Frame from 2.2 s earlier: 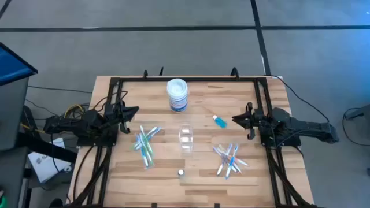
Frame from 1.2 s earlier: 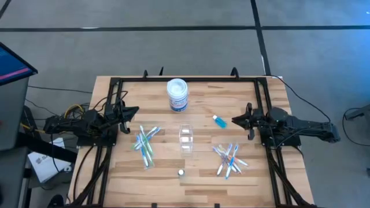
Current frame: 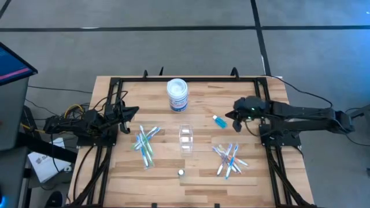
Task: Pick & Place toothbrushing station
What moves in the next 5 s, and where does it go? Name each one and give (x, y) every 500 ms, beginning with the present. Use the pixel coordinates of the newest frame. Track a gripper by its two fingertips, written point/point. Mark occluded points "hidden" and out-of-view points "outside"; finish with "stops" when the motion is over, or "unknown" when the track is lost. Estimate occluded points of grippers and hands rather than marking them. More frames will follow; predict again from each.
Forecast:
robot's right gripper: (226, 115)/(226, 115) (221, 113)/(222, 111) (217, 115)/(218, 112) (216, 117)/(218, 114) (215, 118)/(217, 114) (214, 118)/(216, 114) (214, 120)/(216, 117) (214, 120)/(216, 117) (216, 122)/(217, 119) (217, 121)/(217, 119) (211, 122)/(212, 120)

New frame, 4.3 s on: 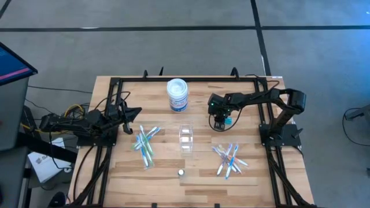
small blue mouthwash bottle: (224, 121) (218, 121) (213, 121) (204, 124) (199, 127) (198, 128) (200, 130) (199, 132) (191, 134) stops
robot's right gripper: (217, 122)/(217, 119) (216, 122)/(216, 119) (205, 122)/(205, 119) (196, 125)/(196, 122) (191, 129)/(190, 125) (193, 129)/(192, 125) (197, 130)/(196, 126) (196, 132)/(196, 128) (190, 134)/(189, 131) stops

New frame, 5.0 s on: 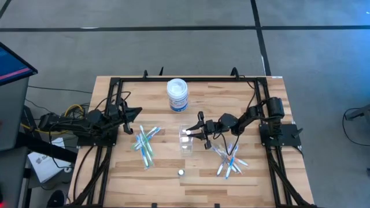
robot's left gripper: (143, 108)/(143, 109) (143, 108)/(143, 109) (143, 108)/(143, 109) (143, 108)/(143, 109) (143, 108)/(143, 109) (143, 108)/(143, 109) (143, 108)/(143, 109) (143, 108)/(143, 109) (144, 110)/(144, 111) (148, 116)/(148, 116) (155, 127)/(155, 127)
robot's right gripper: (187, 134)/(186, 131) (187, 135)/(186, 131) (187, 135)/(186, 132) (185, 135)/(184, 131) (185, 136)/(184, 132) (185, 137)/(185, 132) (185, 137)/(185, 132) (185, 137)/(184, 132) (188, 137)/(187, 133) (194, 136)/(192, 131) (198, 135)/(197, 131)

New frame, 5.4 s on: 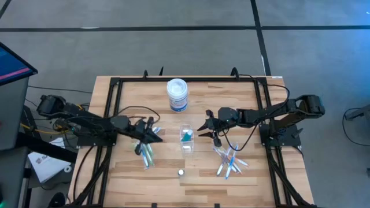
robot's left gripper: (163, 142)/(163, 142) (170, 158)/(170, 158) (174, 165)/(174, 166) (178, 165)/(176, 170) (181, 168)/(177, 175) (183, 168)/(180, 174) (184, 169)/(181, 175) (183, 171)/(180, 177) (184, 170)/(181, 177) (186, 172)/(183, 178) (186, 172)/(183, 177)

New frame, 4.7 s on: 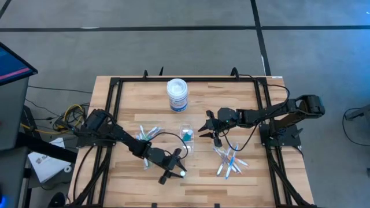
small white-capped bottle: (183, 173) (183, 173) (183, 173) (184, 167) (185, 160) (187, 153) (187, 146) (186, 140) (185, 136) (184, 133) (184, 133)
robot's left gripper: (186, 172)/(183, 178) (186, 172)/(184, 177) (186, 173)/(184, 177) (186, 173)/(184, 177) (186, 168)/(185, 172) (189, 151)/(188, 155) (190, 143)/(190, 147) (189, 137)/(189, 141) (187, 129)/(188, 133) stops

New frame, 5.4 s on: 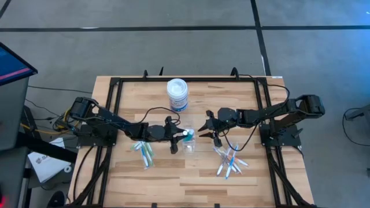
robot's right gripper: (199, 136)/(198, 132) (199, 136)/(198, 132) (199, 136)/(198, 132) (199, 136)/(198, 132) (201, 137)/(200, 133) (210, 141)/(209, 137) (220, 144)/(220, 141) (233, 146)/(233, 142) (239, 147)/(239, 143) (239, 147)/(240, 143) (239, 154)/(241, 150)

